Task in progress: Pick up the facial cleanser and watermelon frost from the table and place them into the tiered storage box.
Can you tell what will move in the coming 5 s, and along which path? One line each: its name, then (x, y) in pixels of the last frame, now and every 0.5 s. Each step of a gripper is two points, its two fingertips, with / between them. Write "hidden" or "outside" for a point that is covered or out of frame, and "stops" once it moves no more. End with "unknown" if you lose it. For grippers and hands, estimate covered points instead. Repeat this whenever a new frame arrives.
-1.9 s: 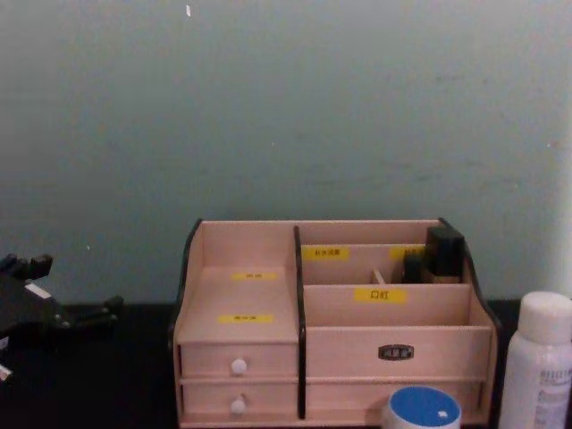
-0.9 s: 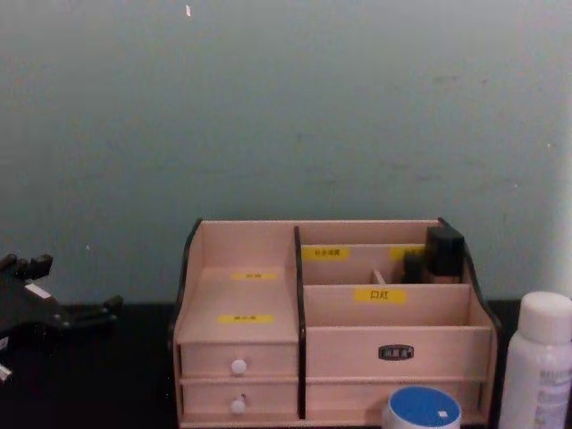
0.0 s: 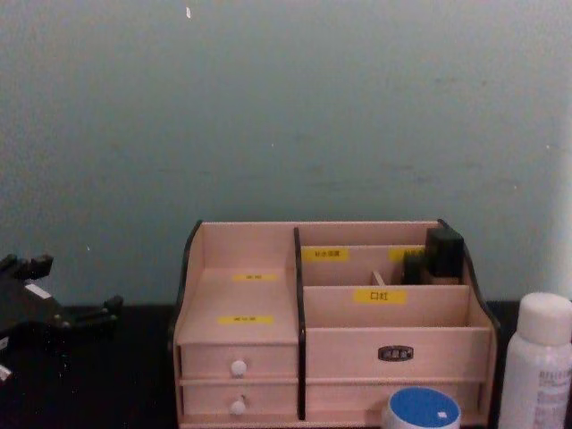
white spray bottle: (535, 384) (535, 384) (535, 384) (535, 384) (535, 384) (535, 384) (539, 379) (544, 357) (517, 268) (447, 203) (391, 181)
robot's right gripper: outside outside (534, 408)/outside (506, 384)/(568, 352) (499, 383)/(560, 351) (501, 380)/(557, 352) (511, 374)/(547, 356) (517, 344)/(553, 326) (488, 250)/(523, 236) (418, 181)/(452, 171) (367, 165)/(400, 157)

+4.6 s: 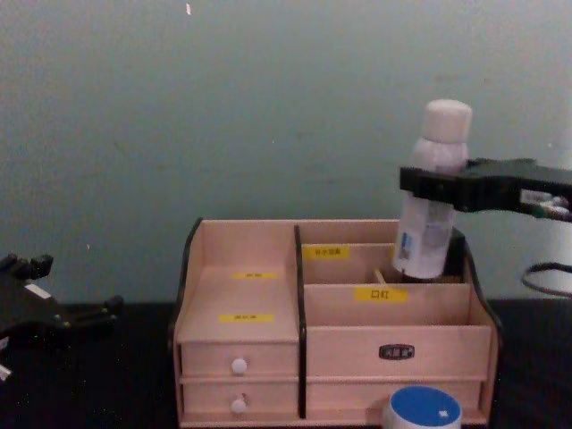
white spray bottle: (433, 189) (381, 179) (365, 199) (357, 221) (356, 240) (355, 252) (354, 256) stops
robot's right gripper: (409, 177)/(443, 167) (359, 167)/(391, 159) (344, 187)/(375, 180) (334, 207)/(365, 199) (335, 230)/(366, 221) (334, 243)/(365, 233) (333, 246)/(364, 236) (326, 249)/(373, 234) (326, 235)/(378, 219) (355, 188)/(409, 171) (413, 275)/(465, 247)

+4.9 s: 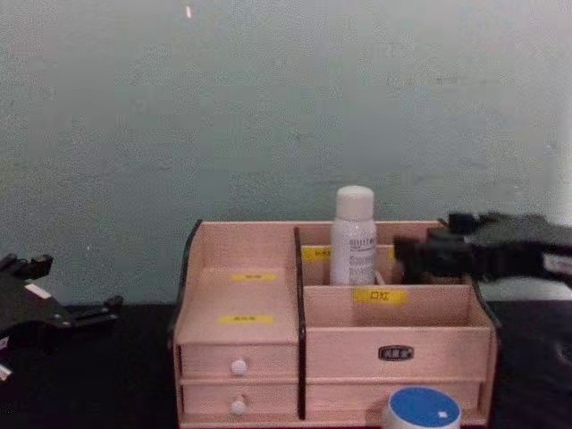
clear jar with blue lid: (421, 427) (421, 427) (421, 427) (421, 427) (421, 427) (421, 427) (421, 427) (421, 427) (420, 409) (418, 378) (406, 318)
robot's right gripper: (401, 248)/(455, 223) (432, 362)/(483, 324) (429, 417)/(478, 374) outside/(468, 389) outside/(457, 387) outside/(448, 388) outside/(447, 392) outside/(447, 392) outside/(440, 397) (406, 404)/(440, 372) (397, 301)/(432, 274)

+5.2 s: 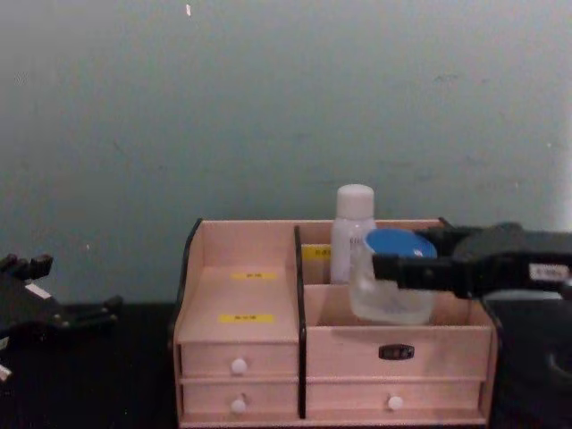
clear jar with blue lid: (394, 277) (328, 228) (265, 223) (255, 245) (256, 262) (259, 270) (260, 276) stops
robot's right gripper: (380, 261)/(415, 238) (315, 214)/(351, 196) (251, 208)/(287, 192) (239, 233)/(275, 218) (244, 256)/(279, 241) (244, 261)/(279, 246) (239, 263)/(284, 244) (238, 263)/(287, 242) (245, 179)/(297, 165) (346, 99)/(403, 87) (472, 141)/(537, 130)

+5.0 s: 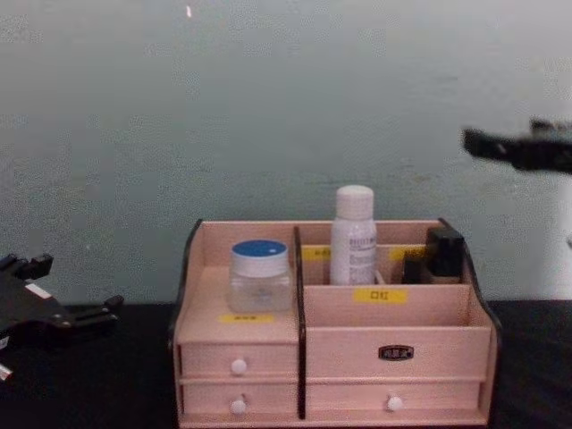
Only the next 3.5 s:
robot's right gripper: (472, 141)/(537, 130) (512, 229)/outside (507, 265)/outside stops

